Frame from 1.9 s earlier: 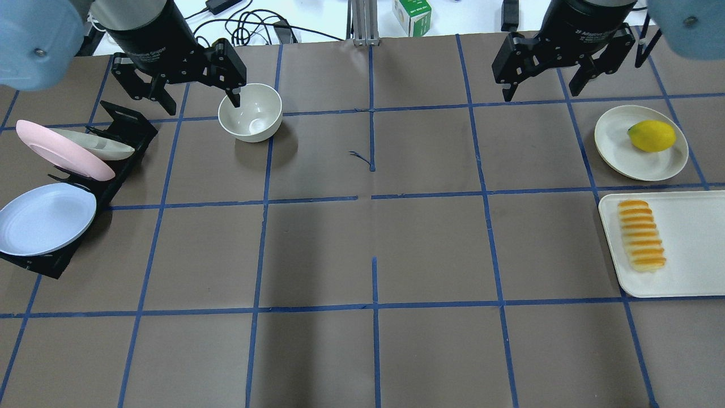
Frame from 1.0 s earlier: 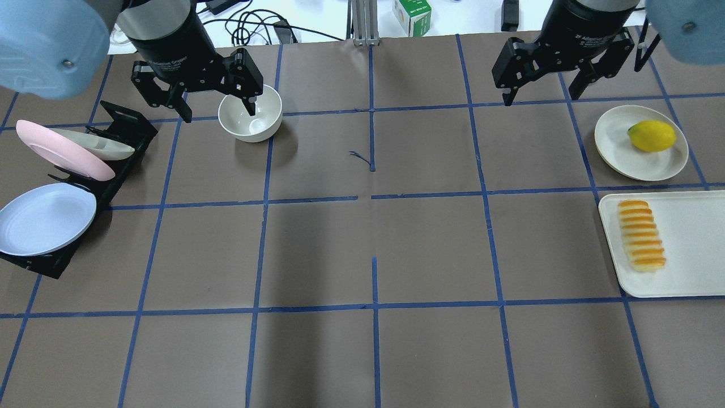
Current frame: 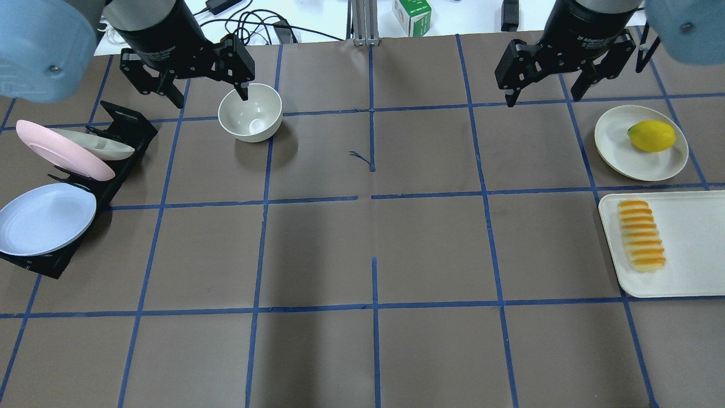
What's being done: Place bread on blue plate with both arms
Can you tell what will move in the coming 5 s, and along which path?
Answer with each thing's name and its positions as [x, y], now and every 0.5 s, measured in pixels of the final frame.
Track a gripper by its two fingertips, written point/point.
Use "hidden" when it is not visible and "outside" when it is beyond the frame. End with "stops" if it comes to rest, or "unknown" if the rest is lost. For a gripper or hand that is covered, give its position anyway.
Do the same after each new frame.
robot's left gripper: [185, 104]/[244, 97] [172, 87]/[230, 78] [78, 79]/[143, 64] outside outside outside outside/[2, 215] outside/[7, 223] outside/[1, 235] outside outside
robot's right gripper: [510, 102]/[571, 97] [513, 107]/[573, 103] [536, 119]/[595, 114] [579, 138]/[634, 132] [624, 165]/[675, 161] [641, 187]/[688, 182] [626, 204]/[670, 201] [614, 221]/[656, 218] [612, 225]/[652, 222] [613, 225]/[651, 222] [627, 230]/[671, 225]

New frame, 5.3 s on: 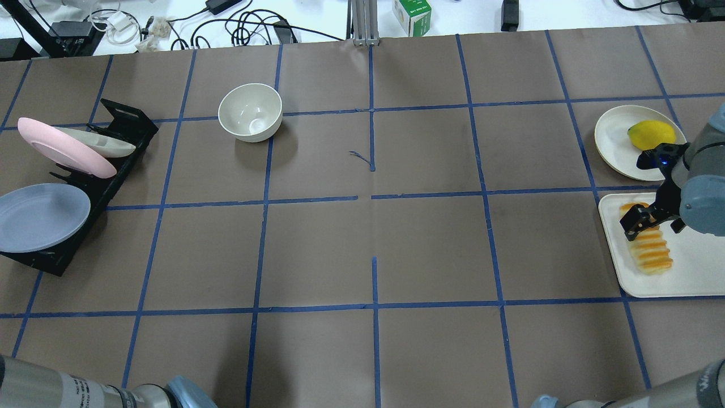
blue plate: [36, 218] [22, 219] [53, 209] [113, 191] [222, 169] [325, 165] [350, 180] [367, 190] stops
striped bread: [647, 237] [647, 238] [647, 238] [647, 239] [648, 234] [666, 206] [634, 194] [593, 185] [533, 183] [445, 174] [382, 176]
robot's left gripper: outside outside outside [49, 218]/[49, 218] [173, 185]/[173, 185] [280, 182]/[280, 182] [325, 204]/[325, 204] [314, 195]/[327, 187] [265, 163]/[308, 145] [214, 140]/[273, 131] [206, 130]/[265, 125]
robot's right gripper: [630, 236]/[673, 229] [629, 236]/[672, 229] [624, 234]/[666, 227] [624, 230]/[659, 225] [635, 226]/[648, 224] [657, 196]/[662, 195] [629, 177]/[634, 176] [587, 174]/[592, 174] [528, 168]/[533, 168] [449, 154]/[454, 155] [373, 156]/[377, 157]

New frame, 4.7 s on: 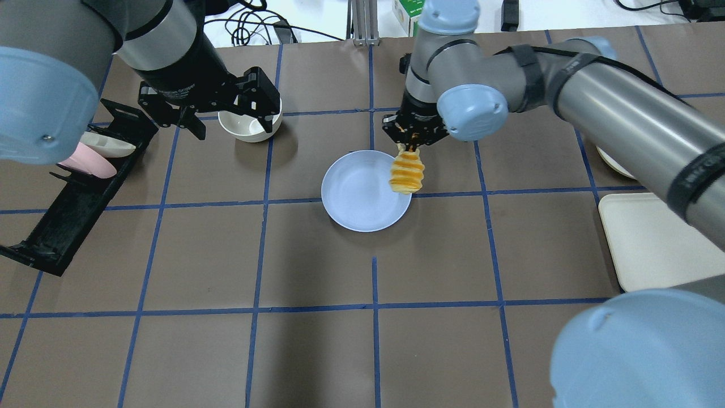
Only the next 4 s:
striped bread: [407, 169] [363, 181] [365, 187] [378, 190] stops
robot's left gripper: [208, 135]/[268, 128] [201, 128]/[259, 123] [194, 125]/[250, 121] [199, 111]/[255, 108] [191, 109]/[247, 107] [177, 112]/[235, 113] [173, 113]/[230, 116] [172, 113]/[230, 116] [170, 126]/[228, 129]
robot's right gripper: [408, 151]/[413, 152] [361, 164]/[365, 165] [354, 171]/[374, 173] [354, 163]/[394, 166] [429, 115]/[476, 115] [485, 108]/[543, 102] [485, 111]/[543, 105] [485, 104]/[543, 98] [484, 102]/[542, 95]

